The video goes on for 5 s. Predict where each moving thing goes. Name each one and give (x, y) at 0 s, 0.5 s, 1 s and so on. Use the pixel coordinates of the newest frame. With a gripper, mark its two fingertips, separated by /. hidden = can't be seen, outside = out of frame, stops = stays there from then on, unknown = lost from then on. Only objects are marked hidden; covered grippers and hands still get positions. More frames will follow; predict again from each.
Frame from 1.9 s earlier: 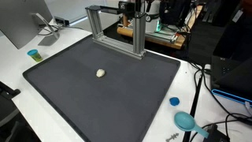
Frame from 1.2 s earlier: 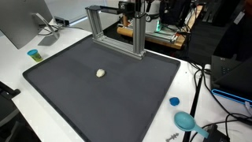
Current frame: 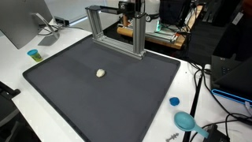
gripper: outside outside outside outside outside outside outside outside outside (115, 1)/(128, 3) (117, 2)/(129, 4)

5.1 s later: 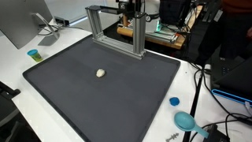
wooden roller with black grip block: (126, 20) (126, 20) (126, 20) (125, 20) (125, 20) (125, 20) (125, 20) (122, 18) (120, 16) (115, 14) (112, 14)
gripper: (117, 2)/(129, 4) (117, 2)/(130, 4) (118, 2)/(130, 5) (121, 5)/(128, 6) (121, 5)/(128, 6) (122, 4)/(128, 5) (121, 6)/(127, 6) (120, 6)/(128, 7) (120, 6)/(127, 7) outside outside

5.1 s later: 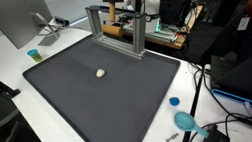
wooden roller with black grip block: (112, 14) (109, 18) (104, 43) (94, 53) (98, 56) (101, 59) (103, 62) (101, 60) (99, 57) (97, 56) (96, 56)
gripper: outside outside (98, 27)/(106, 28) (87, 39)/(92, 42) (92, 42)/(98, 45) (95, 46)/(100, 49) (98, 49)/(102, 53) (88, 38)/(92, 41) (92, 39)/(97, 41) (91, 43)/(96, 46) (95, 48)/(99, 52)

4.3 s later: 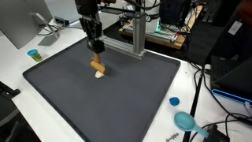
wooden roller with black grip block: (97, 56) (96, 56) (95, 56) (94, 56) (94, 57) (95, 60) (95, 63) (91, 68) (88, 69) (83, 61) (90, 65)
gripper: (92, 42)/(96, 45) (94, 47)/(98, 50) (96, 49)/(99, 53) (88, 41)/(92, 45) (88, 43)/(92, 46) (91, 48)/(95, 52) (91, 50)/(95, 53) (89, 54)/(93, 59) (83, 56)/(86, 60) (77, 45)/(80, 48) (88, 51)/(92, 55)

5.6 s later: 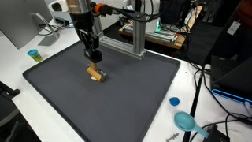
wooden roller with black grip block: (94, 65) (96, 63) (104, 59) (104, 57) (93, 51) (93, 57) (95, 64) (96, 63) (99, 60) (102, 57) (101, 55)
gripper: (89, 51)/(94, 54) (91, 50)/(97, 53) (96, 48)/(102, 52) (99, 47)/(105, 50) (84, 38)/(93, 39) (85, 42)/(94, 43) (88, 52)/(96, 55) (90, 51)/(98, 54) (91, 51)/(99, 53) (93, 49)/(100, 51) (92, 48)/(98, 49)

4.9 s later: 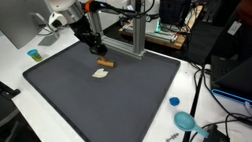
wooden roller with black grip block: (102, 55) (98, 56) (96, 62) (96, 64) (95, 66) (94, 68) (92, 70) (83, 64) (77, 52) (76, 53) (81, 52)
gripper: (93, 48)/(99, 49) (89, 46)/(95, 47) (88, 52)/(94, 55) (88, 54)/(95, 57) (87, 55)/(93, 58) (85, 56)/(91, 60) (83, 59)/(89, 62) (75, 56)/(82, 59) (65, 35)/(75, 36) (62, 40)/(73, 40) (75, 45)/(84, 42)

